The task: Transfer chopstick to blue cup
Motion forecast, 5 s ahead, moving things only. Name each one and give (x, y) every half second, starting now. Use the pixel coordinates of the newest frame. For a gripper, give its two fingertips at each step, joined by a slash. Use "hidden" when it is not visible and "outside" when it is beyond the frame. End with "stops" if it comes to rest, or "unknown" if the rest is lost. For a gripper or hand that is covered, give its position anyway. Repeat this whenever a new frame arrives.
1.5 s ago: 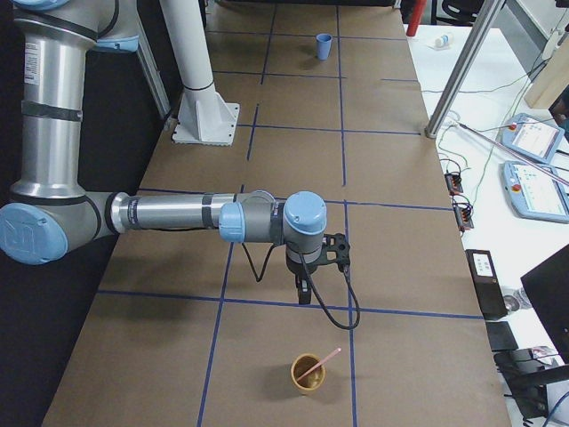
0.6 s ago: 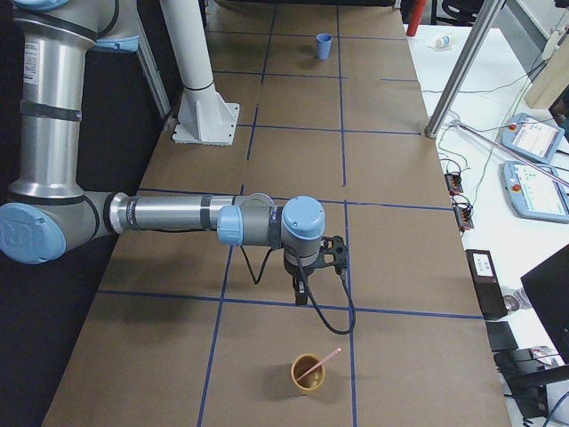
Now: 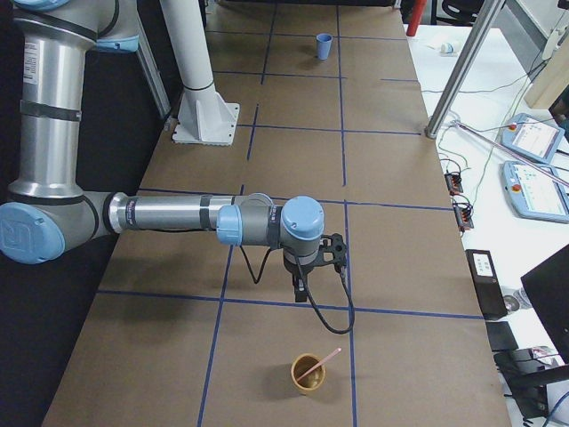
blue cup: (324, 46) (324, 46) (324, 46) (324, 49) (326, 65) (327, 80) (323, 94) (319, 107) (316, 118) stops
robot's left gripper: outside/(313, 2) (321, 13)/(321, 21) (323, 29)/(323, 37) (324, 37)/(324, 43) (329, 45)/(329, 45) (325, 75)/(325, 76) (318, 101)/(318, 102) (315, 109)/(315, 110) (314, 107)/(314, 110) (314, 89)/(315, 97) (315, 84)/(316, 93)
robot's right gripper: (297, 264)/(300, 295) (297, 263)/(300, 294) (297, 263)/(300, 294) (297, 263)/(300, 294) (297, 262)/(299, 294) (297, 261)/(299, 292) (297, 260)/(299, 292) (297, 260)/(300, 291) (297, 260)/(300, 291) (295, 271)/(298, 304) (305, 315)/(313, 350)

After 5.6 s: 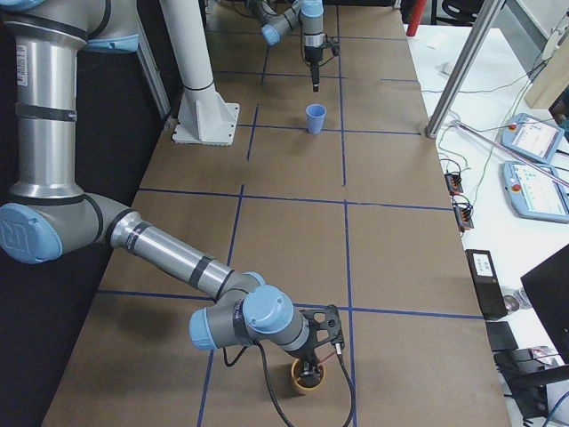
pink chopstick: (318, 365) (318, 365) (318, 365) (318, 365) (318, 365) (321, 362) (325, 355) (329, 348) hidden hidden hidden
robot's left gripper: (315, 84)/(316, 92) (315, 84)/(317, 92) (315, 84)/(316, 92) (315, 84)/(316, 93) (315, 84)/(316, 93) (314, 83)/(316, 91) (313, 80)/(314, 88) (313, 80)/(314, 88) (313, 80)/(314, 88) (317, 75)/(318, 83) (323, 63)/(324, 71)
robot's right gripper: (316, 336)/(322, 372) (329, 337)/(334, 372) (331, 341)/(334, 370) (332, 345)/(334, 366) (333, 352)/(334, 360) (338, 349)/(338, 353) (339, 348)/(340, 352) (338, 334)/(338, 338) (363, 273)/(364, 278) (372, 194)/(373, 197) (359, 123)/(359, 126)

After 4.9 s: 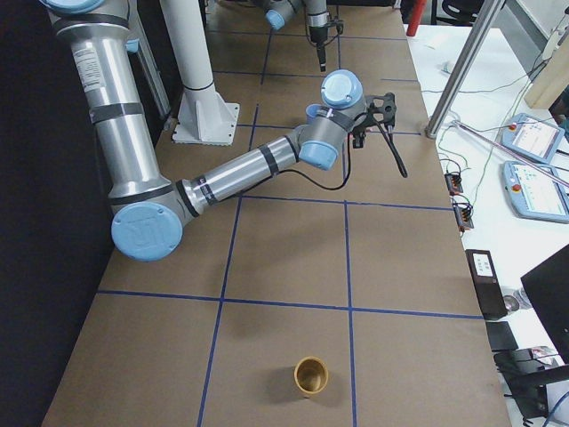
robot's left gripper: (322, 65)/(323, 73) (325, 60)/(326, 68) (325, 60)/(326, 68) (325, 60)/(326, 68) (324, 61)/(326, 68) (323, 59)/(324, 67) (319, 41)/(316, 51) (323, 9)/(317, 18) outside/(317, 1) outside outside
robot's right gripper: (364, 134)/(364, 137) (341, 98)/(341, 100) (333, 87)/(333, 89) (338, 88)/(338, 91) (333, 91)/(333, 97) (328, 90)/(330, 111) (343, 131)/(345, 153) (344, 199)/(353, 222) (319, 250)/(328, 280) (300, 268)/(307, 299) (291, 275)/(296, 308)

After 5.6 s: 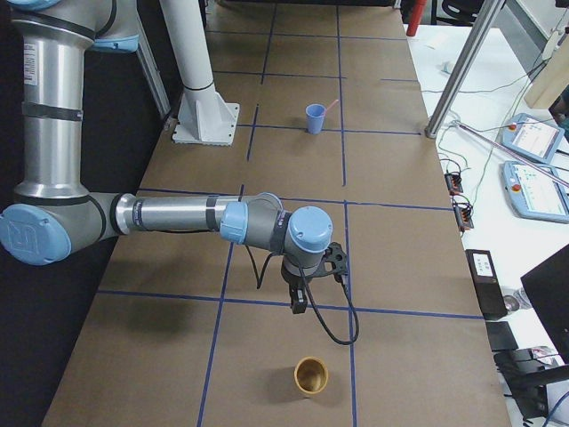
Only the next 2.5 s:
robot's right gripper: (290, 273)/(295, 306) (287, 274)/(291, 307) (286, 277)/(290, 309) (292, 281)/(296, 314) (295, 287)/(301, 319) (297, 284)/(304, 316)

